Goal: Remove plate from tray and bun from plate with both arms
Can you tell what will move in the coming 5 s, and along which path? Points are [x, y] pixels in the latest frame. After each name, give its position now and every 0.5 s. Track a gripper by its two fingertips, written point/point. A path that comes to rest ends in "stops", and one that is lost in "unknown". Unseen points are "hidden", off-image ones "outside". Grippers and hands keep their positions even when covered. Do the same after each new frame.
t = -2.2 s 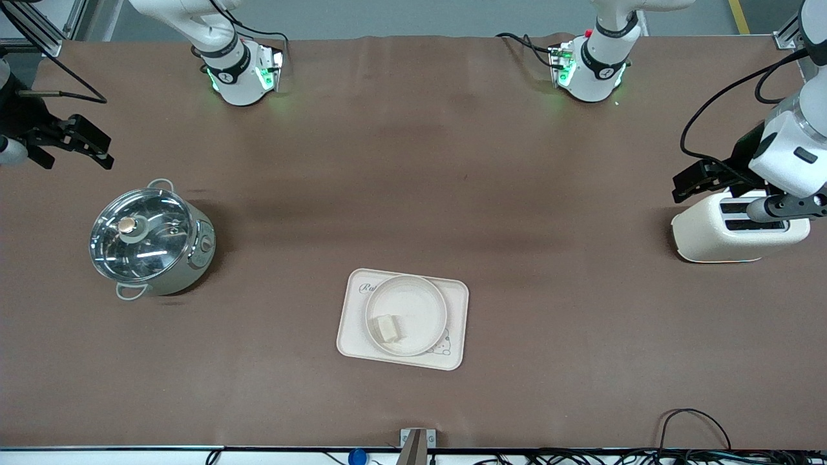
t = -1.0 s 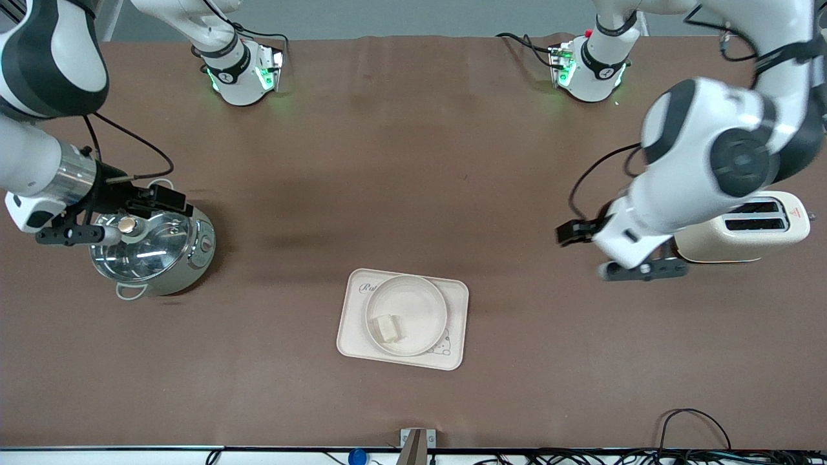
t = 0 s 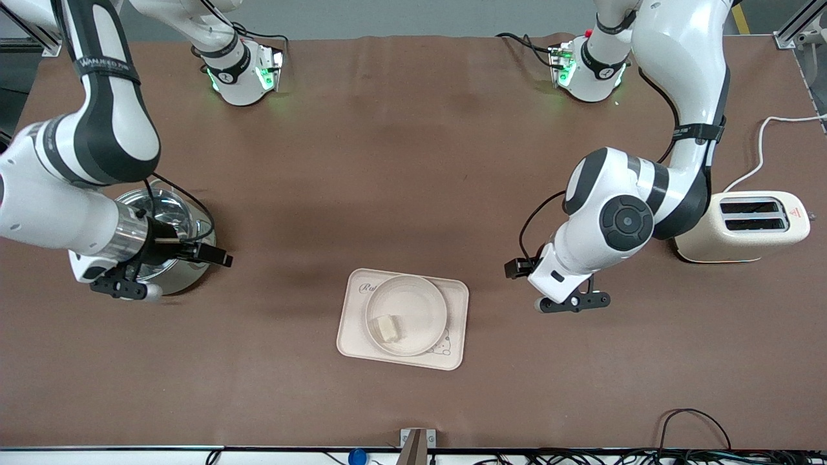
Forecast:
round cream plate: [407, 315] [407, 315] [407, 315] [407, 315] [408, 314] [407, 301] [412, 257] [435, 219] [445, 212] stops
small white bun: [386, 329] [386, 329] [386, 329] [386, 329] [393, 327] [407, 311] [415, 260] [442, 222] [455, 214] [455, 214] hidden
robot's left gripper: [514, 275]/[553, 271] [515, 275]/[554, 271] [514, 276]/[554, 272] [517, 278]/[557, 274] [518, 279]/[557, 274] [516, 278]/[555, 274] [515, 278]/[554, 274] [499, 269]/[537, 261] [477, 264]/[512, 252] [449, 247]/[482, 234] [432, 225]/[463, 214]
robot's right gripper: [196, 258]/[230, 263] [241, 299]/[270, 307] [319, 301]/[345, 306] [351, 301]/[366, 304] [369, 299]/[377, 300] [372, 299]/[374, 299] [366, 251]/[368, 252] [406, 203]/[411, 203] [375, 229]/[401, 230] [275, 272]/[308, 273] [160, 253]/[198, 250]

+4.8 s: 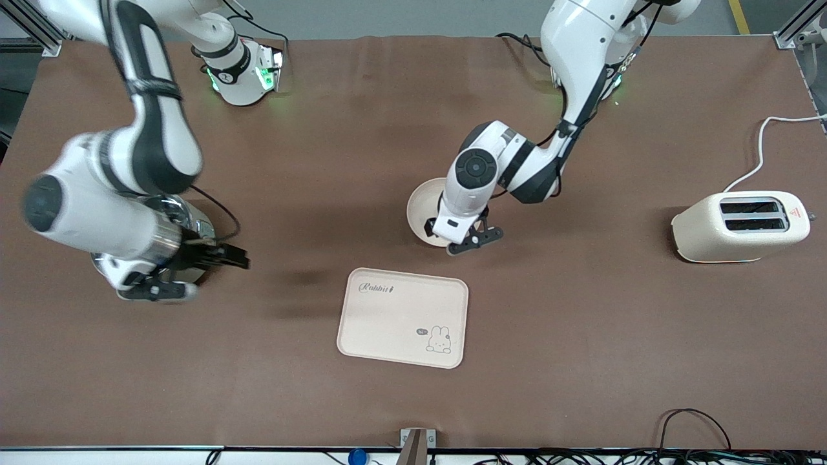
small white bun: hidden hidden hidden hidden hidden [507, 248] [557, 270] [552, 287] stops
robot's left gripper: [437, 233]/[468, 222] [437, 223]/[467, 213] [439, 224]/[466, 214] [447, 222]/[460, 217] [450, 222]/[459, 218] [482, 241]/[493, 237] [571, 282]/[584, 279] [545, 296]/[558, 293] [542, 298]/[554, 296] [536, 299]/[561, 295] [538, 300]/[573, 294]
robot's right gripper: [209, 266]/[245, 265] [93, 235]/[136, 231] [55, 184]/[105, 181] [46, 166]/[97, 163] [34, 165]/[89, 164] stops

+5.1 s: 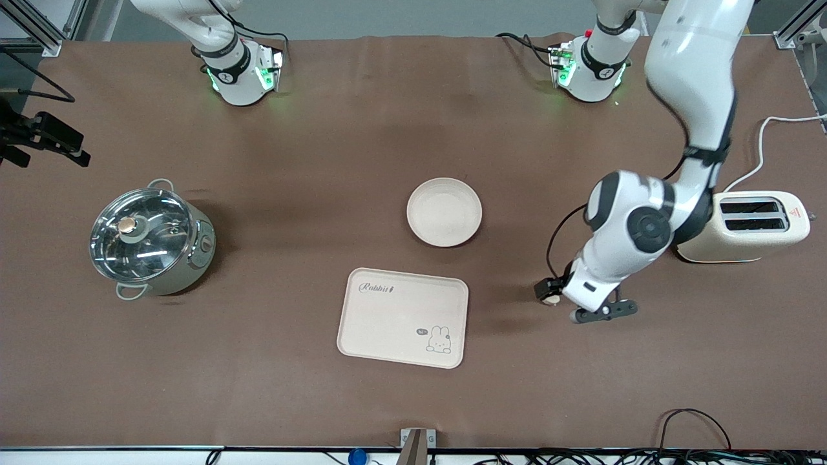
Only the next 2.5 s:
robot's left gripper: [542, 297]/[578, 291] [628, 244]/[673, 234] [645, 213]/[698, 205] [710, 208]/[766, 199] [752, 207]/[808, 204] [734, 208]/[789, 204]

